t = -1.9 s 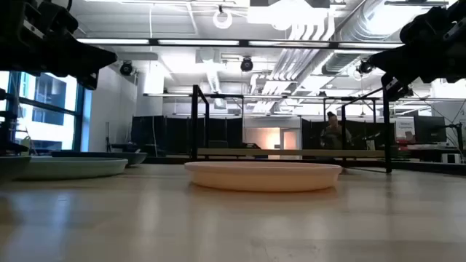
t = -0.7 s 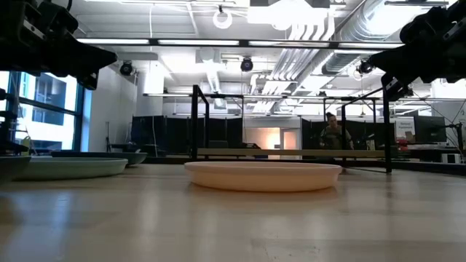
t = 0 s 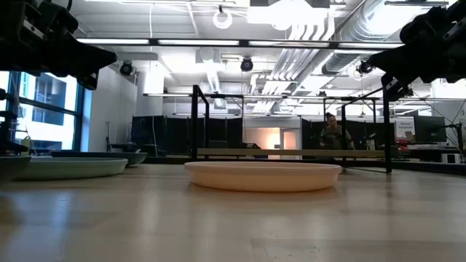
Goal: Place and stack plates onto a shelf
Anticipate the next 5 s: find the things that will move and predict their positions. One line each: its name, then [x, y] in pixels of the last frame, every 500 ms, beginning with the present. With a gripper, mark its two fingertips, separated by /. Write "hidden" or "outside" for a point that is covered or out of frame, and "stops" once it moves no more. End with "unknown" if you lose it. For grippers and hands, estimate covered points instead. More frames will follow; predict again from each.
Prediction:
robot's right gripper: [371, 62]/[371, 62] [371, 62]/[371, 62] [371, 63]/[371, 63] [371, 62]/[371, 62] [371, 62]/[371, 62] [375, 13]/[375, 13] outside outside outside outside outside

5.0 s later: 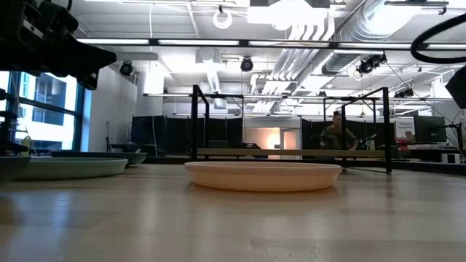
red plate: hidden [411, 48] [296, 107] [311, 123] [316, 130] [323, 137] [324, 142] stops
robot's right gripper: outside [427, 96]/[427, 96] [337, 113]/[337, 113] [348, 127]/[348, 127] [355, 132]/[355, 132] [361, 135]/[361, 135] [353, 125]/[369, 134] [320, 98]/[334, 110] [324, 135]/[325, 135] [318, 138]/[318, 138] [319, 138]/[319, 138]

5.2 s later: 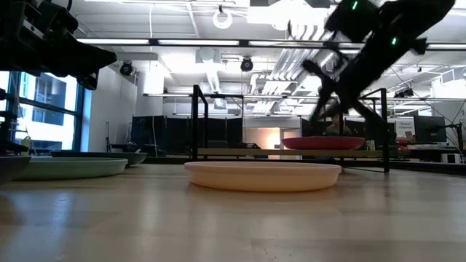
dark green plate: [99, 159] [99, 159] [99, 159] [99, 159] [99, 159] [99, 159] [99, 159] [98, 159] [106, 119] [172, 48] [207, 63]
robot's left gripper: [116, 58]/[116, 58] [117, 58]/[116, 58] [117, 36]/[117, 36] [122, 4]/[120, 0] [108, 79]/[113, 68] [98, 133]/[108, 134] [106, 157]/[116, 159] [110, 160]/[111, 160] [128, 104]/[128, 104] [181, 22]/[181, 22] [252, 33]/[252, 33]
robot's right gripper: [305, 120]/[305, 120] [277, 24]/[277, 24] [274, 10]/[274, 10] [273, 7]/[273, 7] [273, 8]/[273, 8] [273, 18]/[273, 18] [273, 21]/[273, 21] [273, 23]/[273, 23] [273, 23]/[273, 23] [276, 10]/[276, 10] outside

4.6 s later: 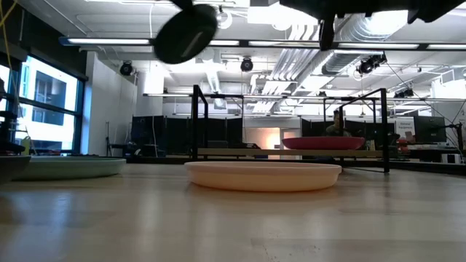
dark green plate: [186, 34] [212, 71] [238, 107] [246, 130] [243, 137] stops
robot's left gripper: [195, 17]/[195, 17] [256, 47]/[256, 47] [255, 103]/[255, 103] [250, 123]/[250, 123] [248, 123]/[249, 124] [248, 104]/[251, 104] outside outside [171, 15]/outside stops
robot's right gripper: [280, 0]/[280, 0] outside outside outside outside outside outside outside outside [304, 39]/[306, 55] [302, 129]/[315, 136]

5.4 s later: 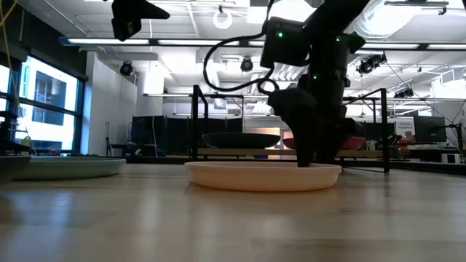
peach plate: [263, 176] [281, 178] [315, 118] [318, 98] [324, 109] [324, 120] [324, 133] [325, 140] stops
robot's left gripper: [169, 16]/outside [168, 16]/outside [169, 16]/outside [170, 18]/[171, 1] [170, 18]/[171, 1] [170, 18]/[171, 1] [170, 18]/[171, 1] [173, 20]/[175, 4] outside outside [42, 91]/[50, 85]
robot's right gripper: [302, 169]/[318, 172] [316, 174]/[317, 174] [332, 102]/[332, 102] [356, 79]/[356, 79] [355, 94]/[355, 94] [352, 97]/[352, 97] [347, 98]/[358, 97] [332, 60]/[342, 64] outside/[302, 10] outside/[301, 6] outside/[301, 7]

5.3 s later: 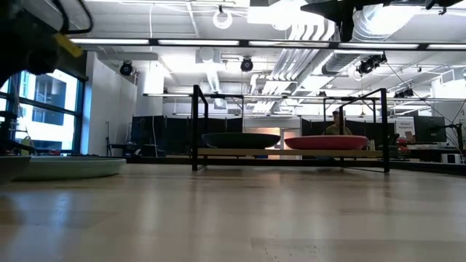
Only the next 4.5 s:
light green plate: [64, 168] [64, 168] [64, 168] [65, 168] [66, 165] [88, 128] [187, 28] [258, 33] [261, 85] [251, 119]
robot's left gripper: outside outside outside outside outside [44, 125]/[44, 125] [153, 46]/[153, 46] [234, 35]/[234, 35] [229, 97]/[229, 97] [222, 109]/[222, 109]
robot's right gripper: outside/[301, 7] outside/[301, 10] outside/[301, 11] outside/[301, 11] outside/[301, 11] outside/[301, 12] outside/[301, 0] outside stops

